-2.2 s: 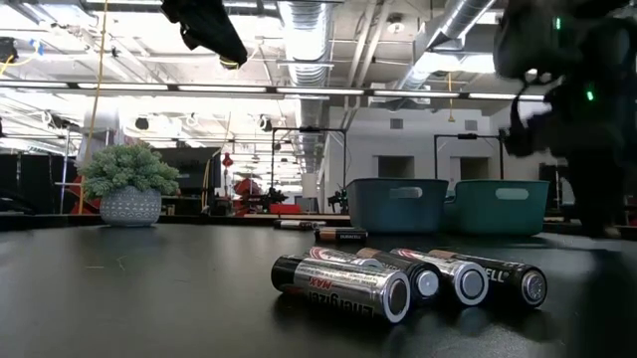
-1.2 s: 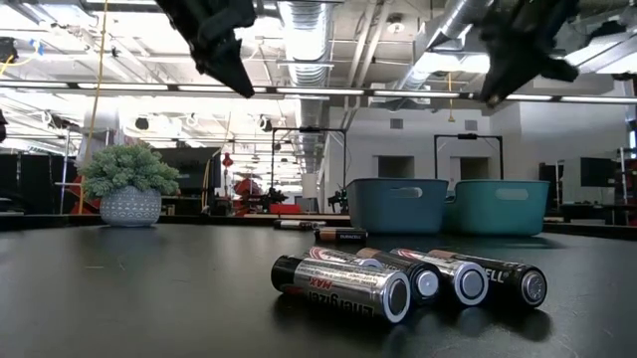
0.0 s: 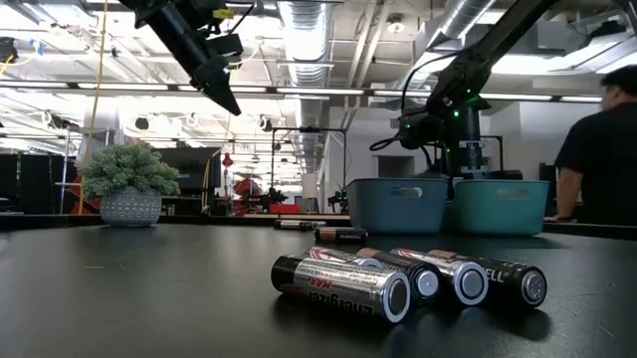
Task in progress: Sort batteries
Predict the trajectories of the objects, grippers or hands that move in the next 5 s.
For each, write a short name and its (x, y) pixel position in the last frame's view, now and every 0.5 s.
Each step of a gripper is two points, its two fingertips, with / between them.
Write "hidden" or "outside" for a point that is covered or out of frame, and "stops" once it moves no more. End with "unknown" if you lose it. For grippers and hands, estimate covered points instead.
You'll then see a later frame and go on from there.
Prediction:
robot's left gripper: (240, 111)/(241, 112) (238, 113)/(239, 113) (238, 113)/(240, 113) (239, 113)/(242, 111) (252, 125)/(257, 123) (269, 178)/(273, 178) (283, 199)/(285, 199) (287, 209)/(288, 208) (290, 211)/(290, 211) (287, 219)/(287, 219) (288, 226)/(288, 227)
robot's right gripper: (465, 231)/(471, 231) (456, 217)/(467, 217) (459, 176)/(477, 178) (514, 116)/(532, 121) (564, 80)/(578, 90) (582, 129)/(602, 134) (604, 170)/(633, 181) stops

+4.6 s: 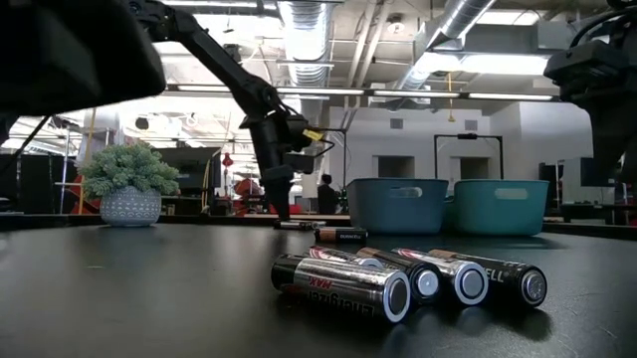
small dark battery: (288, 223) (288, 223) (292, 210) (297, 195) (334, 155) (376, 158) hidden hidden hidden hidden hidden
robot's left gripper: (286, 221)/(286, 221) (288, 226)/(288, 227) (287, 224)/(287, 224) (286, 207)/(286, 207) (333, 151)/(333, 151) (382, 139)/(383, 139) (386, 198)/(387, 198) (385, 204)/(387, 203) (383, 203)/(387, 202) (376, 144)/(377, 146) (337, 136)/(339, 135)

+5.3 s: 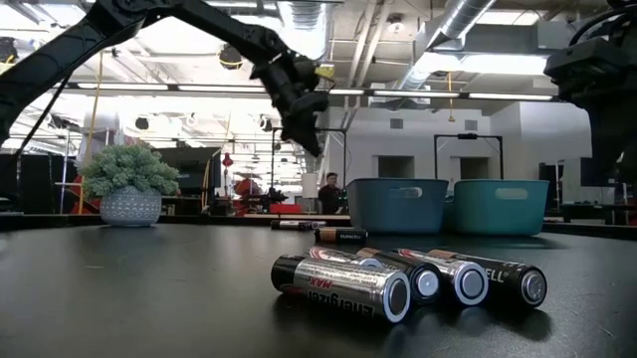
silver and black battery: (310, 225) (310, 225) (310, 225) (310, 225) (310, 225) (310, 225) (310, 225) (310, 225) (308, 226) (307, 213) (299, 141)
robot's left gripper: (318, 154)/(319, 153) (297, 195)/(297, 195) (309, 180)/(309, 180) (318, 181)/(316, 182) (312, 197)/(308, 201) (310, 201)/(308, 204) (309, 208)/(307, 210) (309, 223)/(306, 226) (308, 228)/(306, 230) (305, 219)/(304, 220) (306, 143)/(306, 144)

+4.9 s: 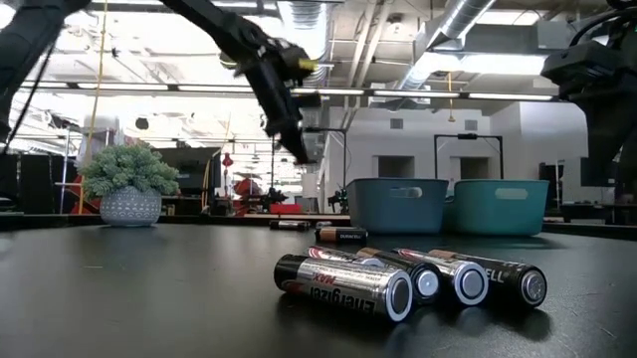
silver and black battery: (305, 162) (278, 58) (339, 90) (400, 122) (461, 154) hidden hidden hidden hidden hidden hidden
robot's left gripper: (307, 162)/(307, 163) (282, 57)/(283, 56) (337, 45)/(338, 44) (423, 99)/(424, 98) (463, 149)/(464, 148) (466, 180)/(468, 179) (457, 203)/(463, 202) (456, 198)/(462, 197) (452, 163)/(458, 162) (389, 120)/(392, 120) (331, 143)/(334, 140)
robot's right gripper: (598, 172)/(628, 182) (598, 172)/(626, 181) (598, 171)/(625, 181) (595, 170)/(622, 180) (593, 180)/(619, 190) (592, 181)/(618, 191) (591, 181)/(617, 191) (591, 181)/(618, 191) (591, 180)/(617, 191) (587, 181)/(614, 191) (572, 182)/(599, 192)

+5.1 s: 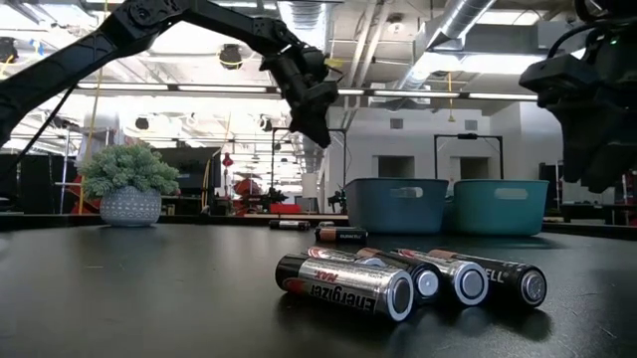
black and copper battery: (287, 225) (287, 225) (287, 225) (287, 225) (287, 225) (287, 225) (287, 225) (285, 225) (279, 190) (289, 108) (423, 91)
robot's left gripper: (327, 145)/(329, 143) (283, 163)/(285, 162) (271, 167)/(273, 166) (275, 165)/(279, 164) (272, 186)/(271, 189) (271, 221)/(270, 224) (276, 227)/(275, 231) (268, 234)/(267, 235) (266, 193)/(265, 194) (290, 107)/(291, 107) (424, 93)/(426, 92)

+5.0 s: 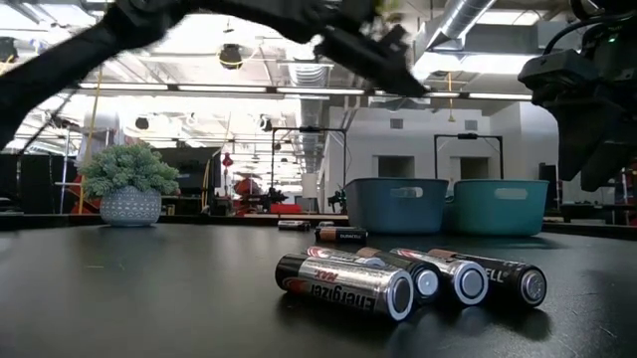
black and copper battery: (423, 91) (477, 170) (475, 176) (472, 178) hidden hidden hidden hidden hidden hidden hidden
robot's left gripper: (424, 93)/(426, 92) (469, 172)/(471, 172) (466, 182)/(469, 181) (460, 181)/(466, 180) (459, 175)/(467, 174) (441, 127)/(448, 123) (412, 108)/(419, 103) (402, 122)/(407, 119) (359, 122)/(364, 119) (300, 130)/(304, 126) (292, 167)/(298, 167)
robot's right gripper: (564, 180)/(589, 190) (561, 178)/(586, 189) (560, 177)/(585, 188) (561, 177)/(586, 188) (562, 178)/(587, 189) (561, 177)/(585, 188) (560, 176)/(582, 187) (565, 174)/(582, 185) (582, 171)/(598, 184) (582, 171)/(597, 184) (571, 172)/(592, 185)

